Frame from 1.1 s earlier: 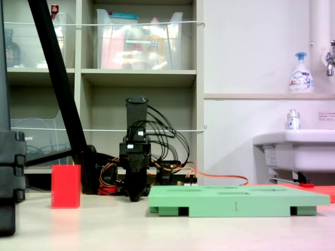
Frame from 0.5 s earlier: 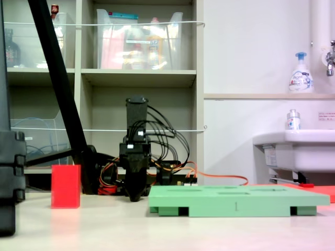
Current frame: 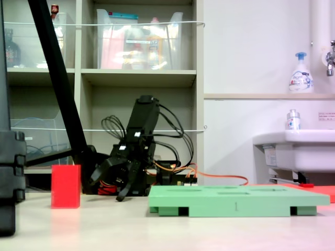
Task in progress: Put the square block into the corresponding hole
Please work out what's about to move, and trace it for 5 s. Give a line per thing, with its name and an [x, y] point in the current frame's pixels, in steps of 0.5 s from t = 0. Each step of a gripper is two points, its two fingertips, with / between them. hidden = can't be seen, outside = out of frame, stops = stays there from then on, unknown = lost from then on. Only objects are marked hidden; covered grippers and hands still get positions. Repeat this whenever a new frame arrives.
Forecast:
red square block: [66, 187] [66, 187] [66, 187] [66, 187] [68, 187] [71, 186] [73, 184] [111, 160] [174, 133] [218, 155] [229, 163]
gripper: [121, 223]/[115, 203] [119, 209]/[108, 196] [117, 156]/[103, 141] [107, 167]/[83, 164] [104, 178]/[76, 184] [91, 191]/[73, 196] [92, 192]/[76, 197] [106, 161]/[96, 156] [174, 147]/[187, 133] [212, 169]/[231, 155] [222, 179]/[243, 166]

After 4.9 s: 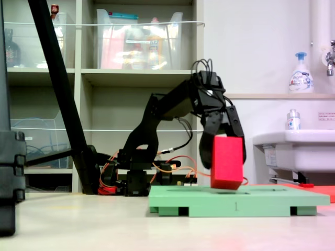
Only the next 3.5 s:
red square block: [227, 163] [233, 166] [233, 172] [234, 178] [234, 184] [233, 189] stops
gripper: [220, 178]/[240, 165] [226, 182]/[247, 169] [226, 190]/[247, 179] [227, 203]/[249, 194] [212, 205]/[251, 184] [193, 124]/[221, 83] [142, 109]/[146, 73] [134, 209]/[133, 183]

